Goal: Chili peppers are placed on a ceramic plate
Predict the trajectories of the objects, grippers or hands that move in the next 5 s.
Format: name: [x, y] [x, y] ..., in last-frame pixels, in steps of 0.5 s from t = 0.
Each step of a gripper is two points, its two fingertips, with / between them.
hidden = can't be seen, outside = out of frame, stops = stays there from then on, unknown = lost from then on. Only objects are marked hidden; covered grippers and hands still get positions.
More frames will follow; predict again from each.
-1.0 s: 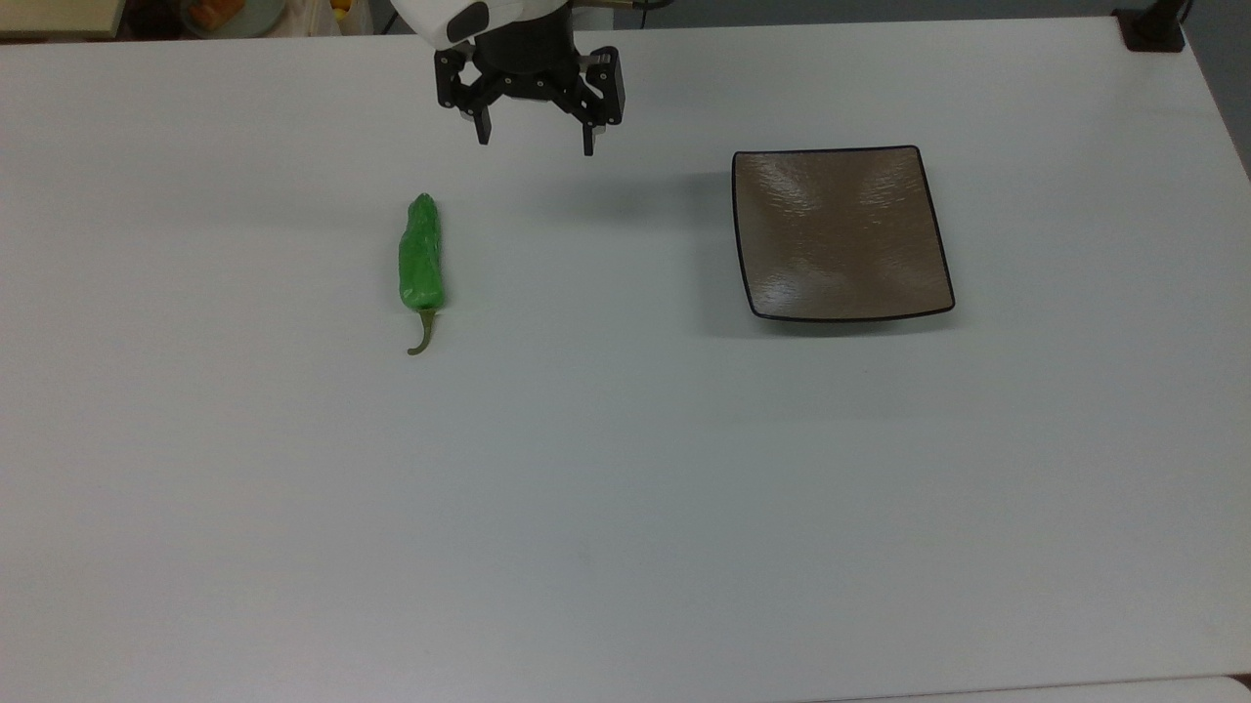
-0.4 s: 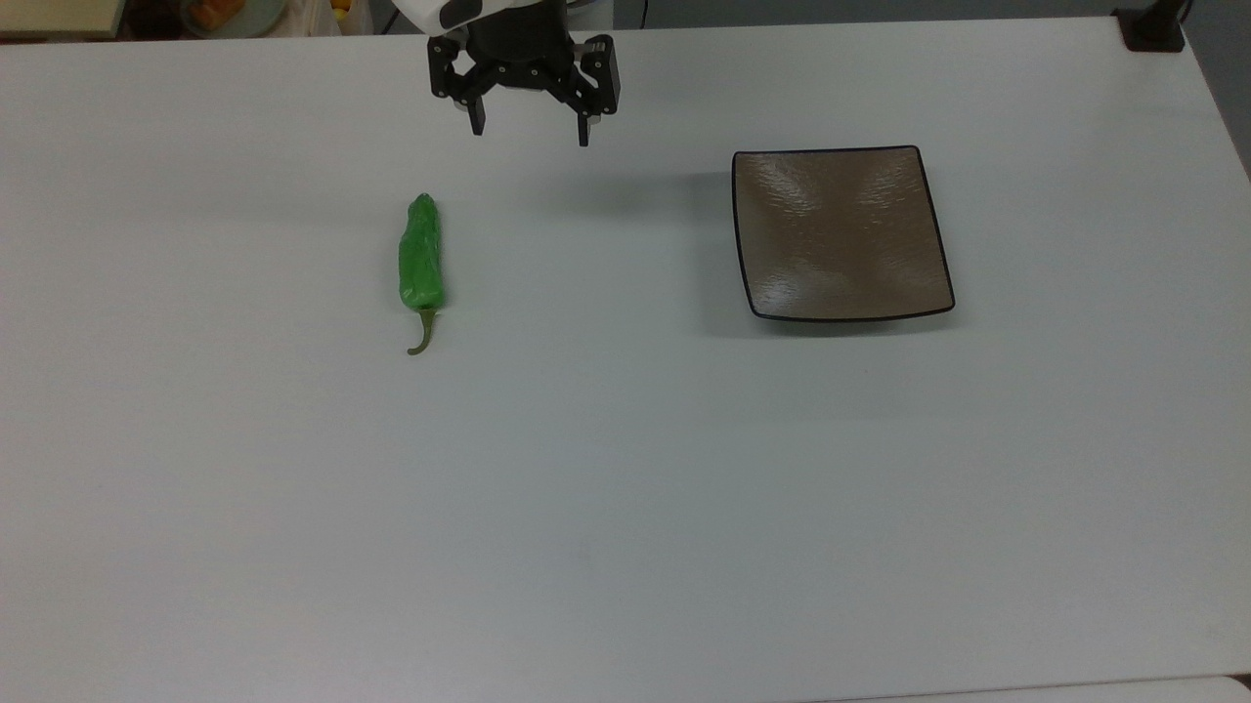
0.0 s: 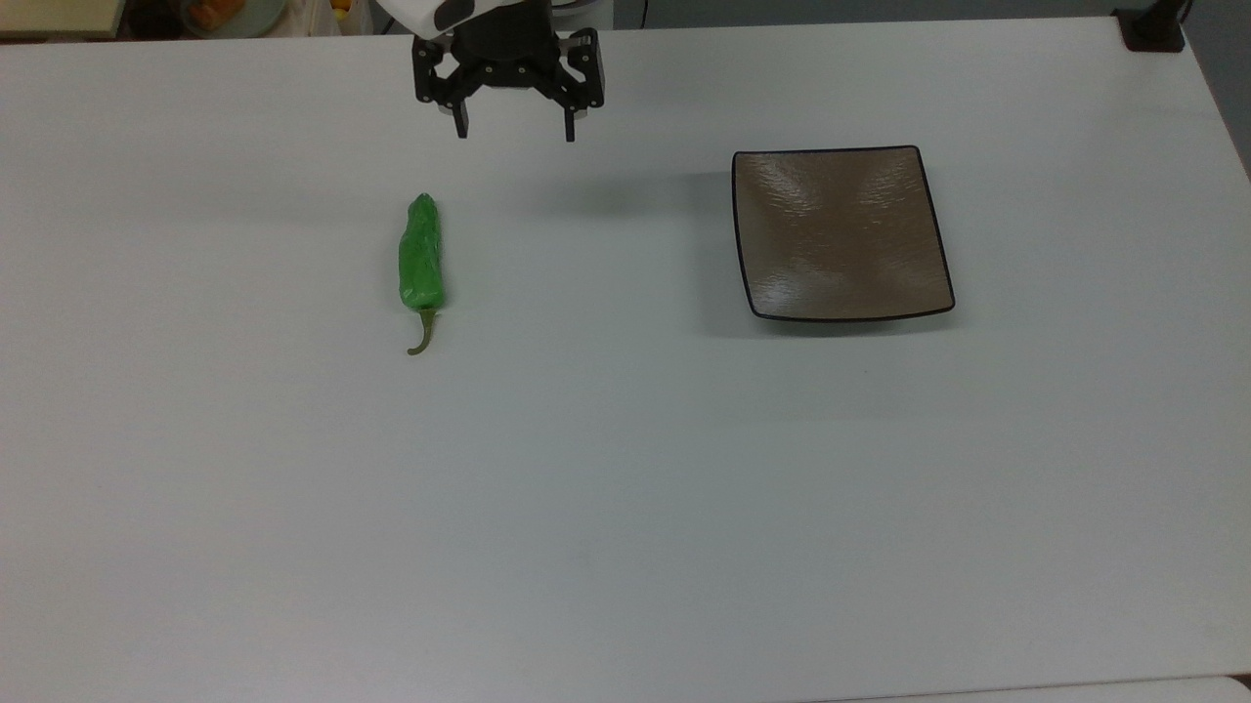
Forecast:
green chili pepper: [420, 264] [420, 264] [420, 264] [420, 264] [420, 264] [418, 264] [407, 267] [409, 247] [465, 223] [593, 202] [726, 190]
gripper: [469, 130]/[567, 134] [406, 144]/[502, 154] [377, 184]/[469, 190] [361, 224]/[449, 223] [371, 255]/[454, 252] [369, 266]/[440, 264] [383, 271]/[418, 269] [378, 256]/[413, 254] [442, 218]/[479, 215] [567, 201]/[607, 197] [706, 187]/[745, 182]

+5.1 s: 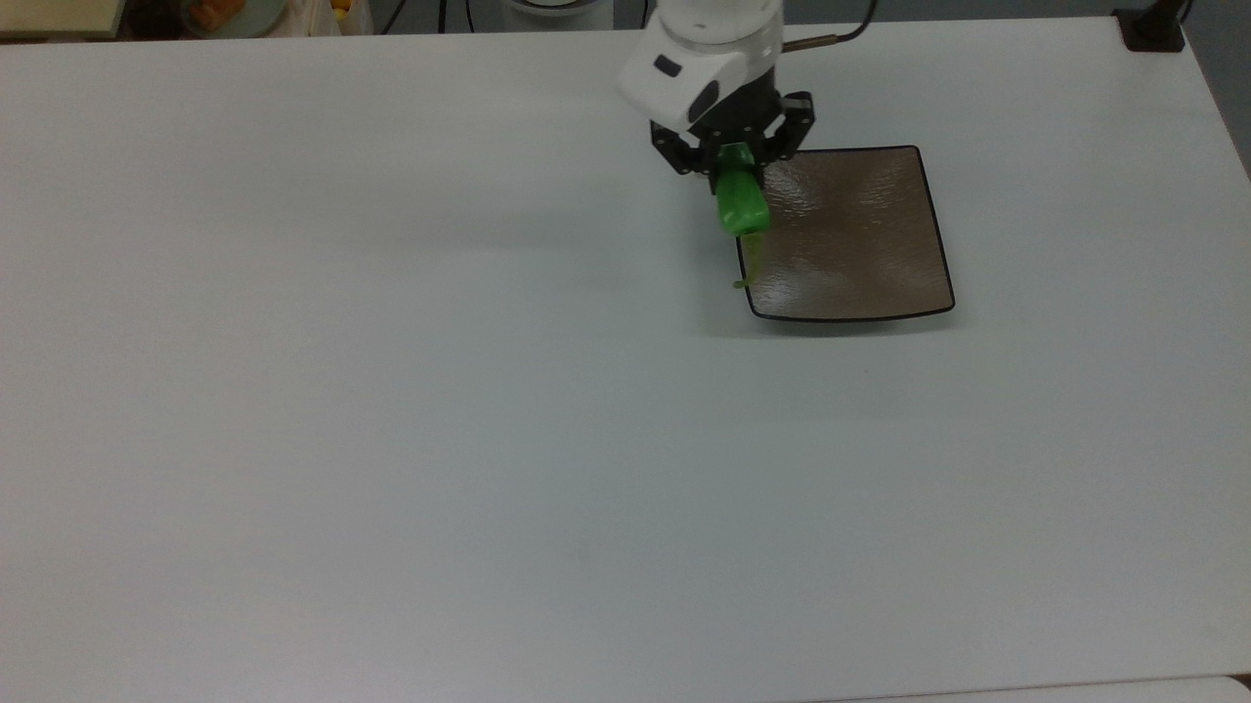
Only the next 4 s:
green chili pepper: [741, 189] [838, 211] [850, 246] stops
gripper: [718, 188]/[757, 183] [819, 213]/[858, 208] [797, 219]/[882, 208] [747, 200]/[834, 189] [588, 171]/[677, 168] [471, 115]/[569, 124] [440, 88]/[539, 98] [448, 88]/[546, 95] [457, 91]/[555, 96]

